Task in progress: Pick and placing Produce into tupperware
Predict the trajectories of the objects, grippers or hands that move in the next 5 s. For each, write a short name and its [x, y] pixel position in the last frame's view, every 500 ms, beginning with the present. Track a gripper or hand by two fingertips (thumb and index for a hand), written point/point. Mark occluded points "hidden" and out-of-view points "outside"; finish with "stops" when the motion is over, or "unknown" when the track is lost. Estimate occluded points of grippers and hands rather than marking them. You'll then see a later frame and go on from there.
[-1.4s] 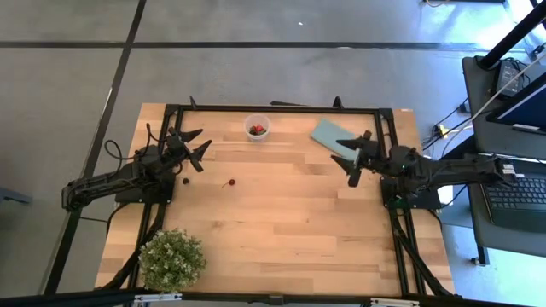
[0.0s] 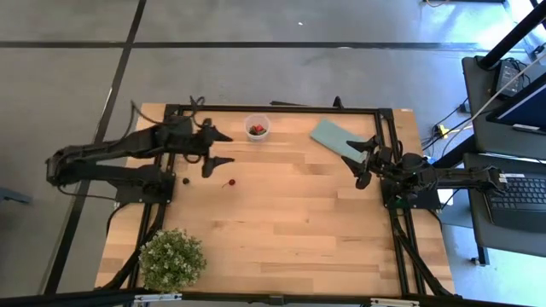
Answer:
robot's left gripper: [233, 140]/[234, 158] [240, 149]/[241, 165] [236, 155]/[238, 171] [233, 168]/[235, 184] [231, 173]/[233, 188] [232, 175]/[234, 188] [232, 176]/[234, 188] [232, 178]/[234, 186] [233, 180]/[233, 184] [239, 174]/[239, 176] [257, 115]/[258, 117]

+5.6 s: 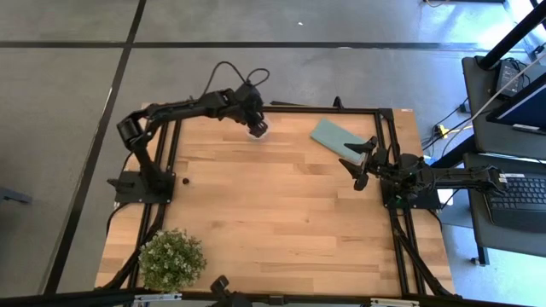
robot's left gripper: [258, 119]/[259, 120] [258, 122]/[260, 124] [257, 121]/[262, 126] [243, 103]/[248, 112] [192, 125]/[199, 133] [184, 156]/[190, 166] [188, 164]/[194, 173] [190, 170]/[197, 177] [186, 178]/[195, 181] [187, 178]/[194, 181] [189, 178]/[199, 184]

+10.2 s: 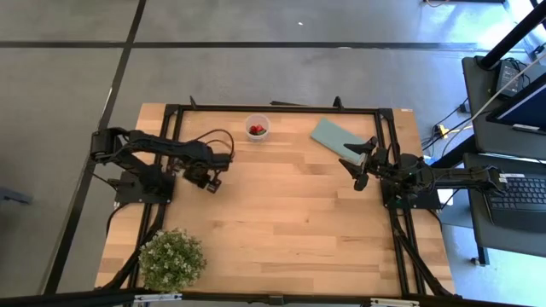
robot's left gripper: [195, 182]/[199, 185] [236, 147]/[240, 150] [256, 115]/[259, 117] [258, 127]/[258, 127] [258, 87]/[259, 88] [220, 83]/[221, 85] [190, 100]/[193, 104] [172, 110]/[176, 114] [181, 118]/[185, 123] [192, 123]/[196, 127] [197, 126]/[200, 129]
robot's right gripper: [339, 159]/[344, 145] [340, 158]/[345, 144] [341, 158]/[345, 143] [341, 158]/[345, 143] [342, 156]/[347, 142] [350, 142]/[356, 126] [371, 114]/[383, 100] [370, 118]/[383, 106] [366, 125]/[377, 115] [362, 130]/[373, 119] [357, 131]/[367, 122]

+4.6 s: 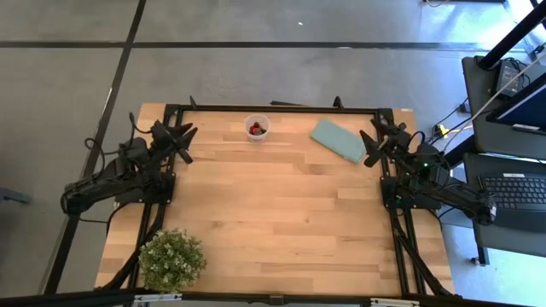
human hand: outside outside outside outside outside outside outside outside outside [534, 269]/[525, 262] [516, 229]/[508, 219]
robot's left gripper: [193, 124]/[197, 127] [197, 127]/[200, 130] [202, 132]/[203, 133] [204, 135]/[205, 136] stops
robot's right gripper: [361, 130]/[371, 120] [356, 132]/[366, 123] [356, 133]/[366, 123] [354, 134]/[364, 125] [350, 139]/[359, 129] stops

